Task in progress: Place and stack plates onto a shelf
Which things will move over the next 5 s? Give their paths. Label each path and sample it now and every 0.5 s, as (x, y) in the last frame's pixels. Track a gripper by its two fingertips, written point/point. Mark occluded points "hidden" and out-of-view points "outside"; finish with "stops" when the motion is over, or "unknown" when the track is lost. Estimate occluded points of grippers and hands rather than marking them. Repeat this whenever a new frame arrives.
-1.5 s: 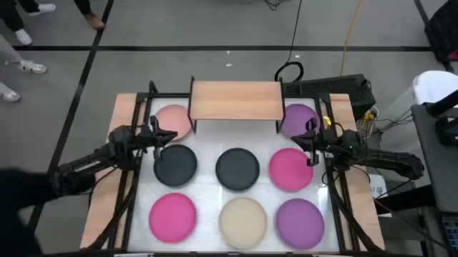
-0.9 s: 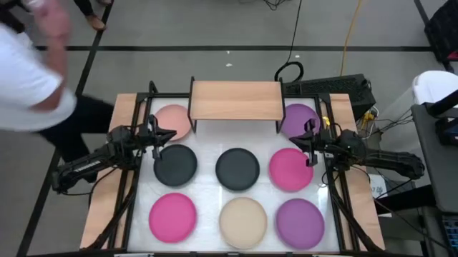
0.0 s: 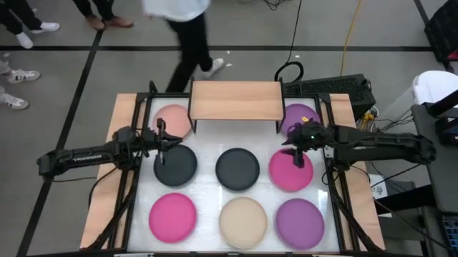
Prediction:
hot pink plate: (291, 170) (287, 169) (283, 168) (282, 168) (279, 168) (273, 151) (253, 114) (253, 96) (258, 96) (258, 98) (258, 100)
robot's right gripper: (281, 152)/(282, 145) (281, 152)/(283, 146) (282, 151)/(284, 145) (282, 152)/(283, 149) (284, 149)/(284, 149) (279, 131)/(279, 131) (267, 97)/(267, 97) (267, 82)/(267, 82) (271, 82)/(272, 82) (271, 86)/(274, 83) (278, 97)/(279, 92)

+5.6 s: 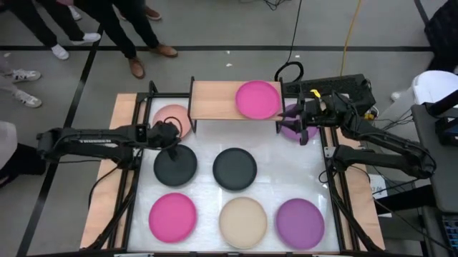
peach plate: (172, 122) (173, 122) (170, 122) (168, 117) (172, 102) (200, 85) (240, 86) (254, 91) (259, 97) stops
robot's left gripper: (180, 140)/(181, 141) (176, 134)/(181, 139) (176, 135)/(179, 138) (179, 132)/(179, 132) (176, 117)/(176, 117) (209, 100)/(209, 100) (244, 108)/(244, 108) (250, 110)/(250, 110) (252, 112)/(252, 114) (252, 105)/(252, 112) (247, 99)/(248, 110)
robot's right gripper: (277, 121)/(277, 115) (277, 121)/(277, 115) (277, 121)/(277, 115) (277, 121)/(277, 115) (277, 121)/(277, 116) (277, 118)/(277, 112) (292, 111)/(293, 105) (293, 114)/(294, 108) stops

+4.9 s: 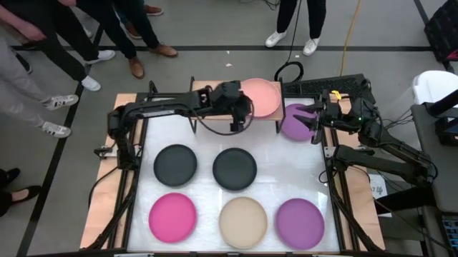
purple plate: (299, 122) (299, 122) (299, 122) (299, 122) (299, 122) (299, 122) (300, 121) (301, 118) (302, 98) (290, 88) (268, 91)
robot's left gripper: (250, 100)/(250, 110) (229, 99)/(232, 110) (205, 111)/(208, 120) (203, 121)/(205, 130) stops
robot's right gripper: (293, 115)/(294, 109) (292, 122)/(292, 117) (289, 125)/(290, 120) (289, 138)/(292, 130) (288, 141)/(292, 132) (288, 141)/(294, 132) (290, 143)/(292, 139) (292, 135)/(292, 135) (296, 108)/(296, 108) (286, 87)/(286, 87) (255, 104)/(255, 104)

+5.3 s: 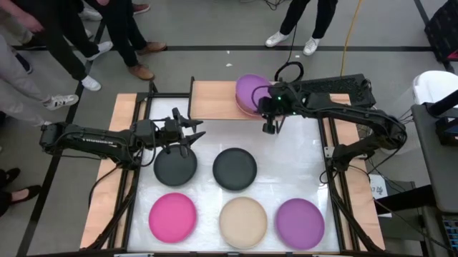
black plate: (175, 165) (175, 165) (175, 165) (175, 165) (175, 165) (175, 165) (175, 165) (177, 163) (185, 158) (208, 130) (236, 101)
robot's left gripper: (203, 122)/(206, 132) (203, 123)/(206, 132) (204, 124)/(206, 134) (199, 141)/(201, 149) (196, 160)/(200, 167) (195, 172)/(199, 178) (193, 171)/(198, 177) (192, 175)/(194, 178) (192, 172)/(192, 172) (213, 154)/(213, 154) (235, 116)/(235, 116)
robot's right gripper: (256, 111)/(256, 111) (257, 113)/(258, 111) (262, 125)/(262, 120) (268, 151)/(267, 145) (269, 155)/(269, 149) (270, 160)/(269, 154) (271, 162)/(270, 156) (270, 162)/(270, 157) (270, 161)/(269, 155) (273, 162)/(272, 156) (279, 163)/(278, 156)

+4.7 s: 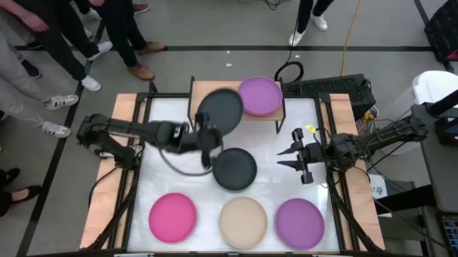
black plate: (220, 112) (247, 94) (255, 89) (259, 90) stops
robot's left gripper: (222, 134)/(222, 134) (244, 112)/(244, 112) (249, 107)/(248, 109) (250, 101)/(250, 105) (249, 95)/(250, 106) (222, 109)/(224, 116) (202, 141)/(203, 147) (199, 145)/(200, 150) stops
robot's right gripper: (278, 161)/(277, 155) (279, 163)/(278, 156) (278, 163)/(277, 157) (278, 163)/(277, 157) (278, 164)/(277, 158) (276, 162)/(275, 156) (275, 161)/(274, 156) (284, 190)/(283, 185) (288, 201)/(286, 192) (290, 201)/(288, 194) (291, 199)/(291, 198)

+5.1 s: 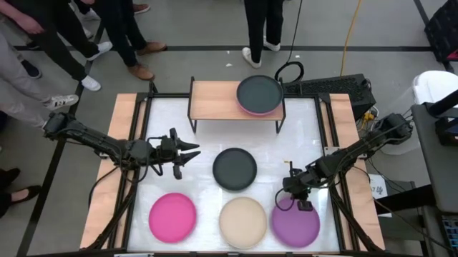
purple plate: (295, 222) (282, 204) (248, 146) (221, 94) (216, 88) (216, 92) (214, 99) (214, 104) stops
robot's left gripper: (200, 146)/(201, 152) (199, 145)/(200, 151) (198, 141)/(200, 146) (191, 133)/(193, 139) (186, 129)/(188, 135) (184, 120)/(187, 125) (184, 120)/(187, 125) (184, 121)/(187, 126) (185, 122)/(188, 127) (196, 130)/(198, 135) (217, 144)/(219, 153)
robot's right gripper: (291, 199)/(291, 198) (283, 182)/(283, 182) (262, 118)/(262, 118) (236, 76)/(236, 76) (231, 74)/(231, 74) (230, 76)/(230, 76) (227, 82)/(227, 81) (226, 80)/(227, 79) (237, 90)/(238, 84) (269, 134)/(269, 127) (275, 150)/(273, 143)

